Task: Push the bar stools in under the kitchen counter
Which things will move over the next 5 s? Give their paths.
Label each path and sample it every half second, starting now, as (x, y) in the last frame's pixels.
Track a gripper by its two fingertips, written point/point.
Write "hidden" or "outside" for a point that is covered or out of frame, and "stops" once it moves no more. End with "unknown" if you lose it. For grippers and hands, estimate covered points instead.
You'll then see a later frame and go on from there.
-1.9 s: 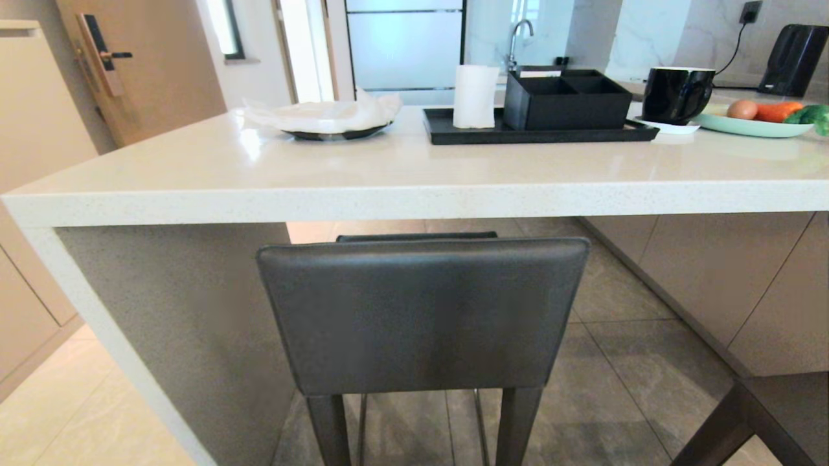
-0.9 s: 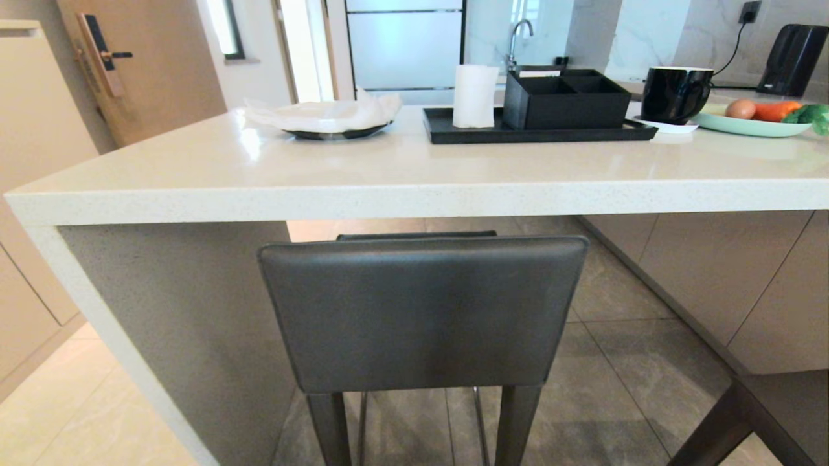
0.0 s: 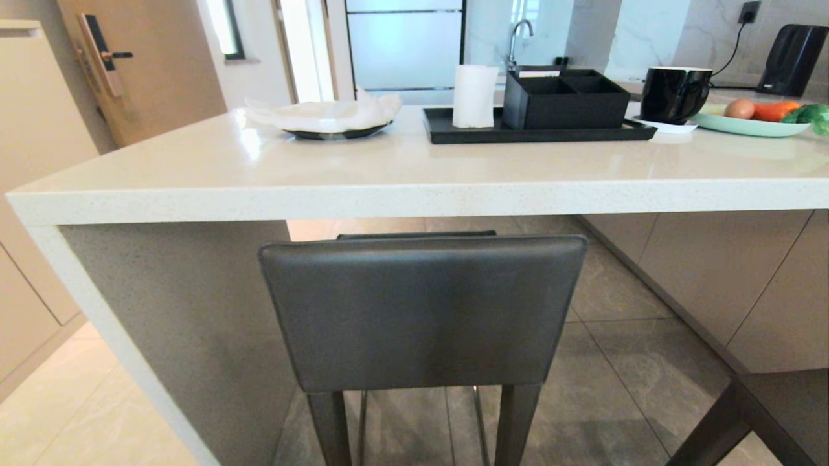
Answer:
gray leather bar stool: (769, 418) (769, 418) (769, 418) (769, 418) (769, 418) (769, 418) (769, 418) (765, 414) (751, 401) (736, 380) (725, 354)
robot's left gripper: outside (112, 337)/(151, 372) (219, 332)/(248, 379) (265, 313)/(289, 360) (274, 300)/(301, 336) (279, 300)/(306, 328) (292, 293)/(317, 317) (312, 292)/(336, 318) (324, 292)/(350, 320) (329, 292)/(356, 323) (331, 295)/(358, 327)
robot's right gripper: outside (769, 367)/(822, 337) (689, 352)/(712, 309) (634, 334)/(657, 298) (593, 327)/(620, 292) (566, 316)/(595, 284) (535, 300)/(563, 268) (516, 306)/(542, 272) (514, 307)/(541, 274) (512, 309)/(539, 275) (513, 314)/(540, 278)

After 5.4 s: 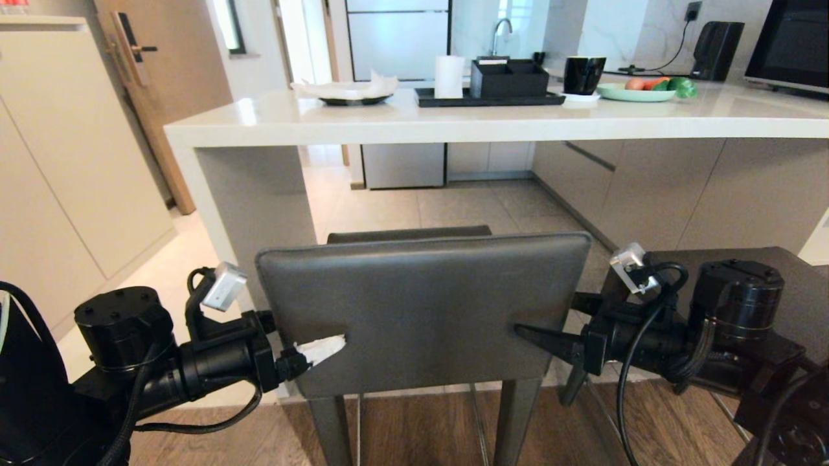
gray leather bar stool: (715, 337) (716, 326) (717, 315) (718, 306) stops
robot's left gripper: (332, 297)/(359, 331) (332, 296)/(359, 332) (331, 295)/(358, 331) (288, 325)/(318, 353) (244, 320)/(275, 350) (160, 305)/(190, 360) outside/(41, 400) outside outside outside outside
robot's right gripper: (516, 319)/(543, 282) (517, 321)/(544, 283) (519, 319)/(546, 281) (555, 340)/(583, 305) (618, 374)/(648, 334) (726, 357)/(784, 328) outside outside outside outside outside

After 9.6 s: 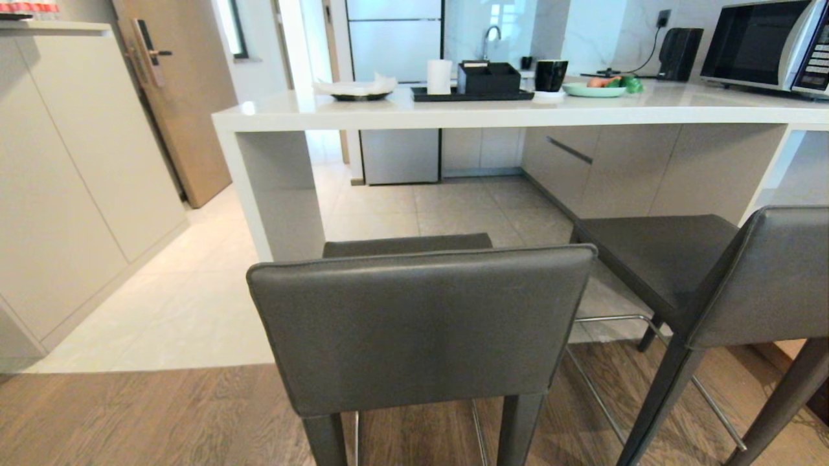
gray leather bar stool: (422, 342) (422, 342) (422, 342) (422, 342) (422, 342) (422, 342) (422, 342) (422, 342) (422, 342) (421, 342) (370, 341)
gray leather bar stool: (718, 306) (718, 306) (718, 306) (718, 306) (718, 306) (718, 306) (718, 306) (718, 306) (718, 306) (717, 306) (697, 307)

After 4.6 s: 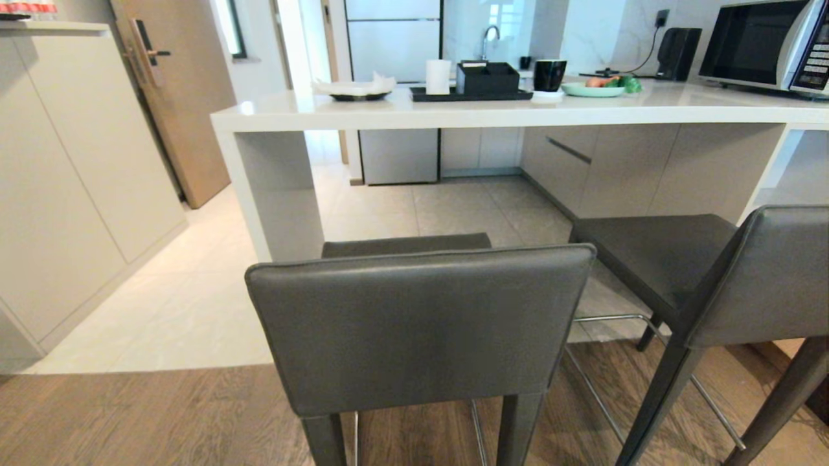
gray leather bar stool: (421, 342) (357, 341) (293, 341) (230, 340) (181, 340) (152, 338) (135, 336) (122, 335) (119, 335) (112, 352) (108, 360)
gray leather bar stool: (716, 306) (692, 307) (668, 308) (642, 309) (598, 309) (549, 309) (499, 309) (458, 309) (449, 309) (460, 335) (466, 351)

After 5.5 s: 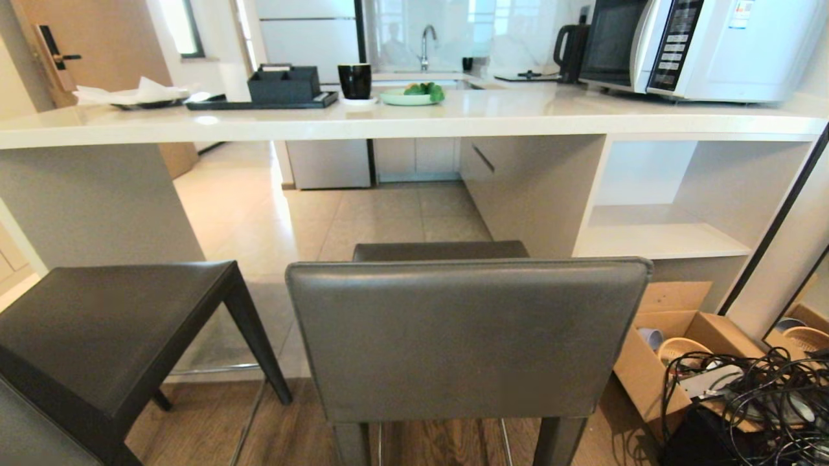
gray leather bar stool: (466, 351) (466, 351) (466, 351) (466, 351) (466, 351) (466, 351) (466, 351) (466, 351) (461, 345) (457, 329) (458, 326)
robot's left gripper: outside outside outside outside (37, 342)/(40, 342) (222, 285)/(225, 286) (278, 302)/(281, 303) (294, 311)/(296, 311) (308, 286)/(310, 287) (340, 285)/(342, 285) (353, 290)/(355, 290)
robot's right gripper: outside outside outside outside outside (729, 288)/(731, 288) (699, 295)/(700, 294) (638, 275)/(639, 275) (594, 269)/(595, 268) (569, 243)/(569, 243) (562, 243)/(563, 242)

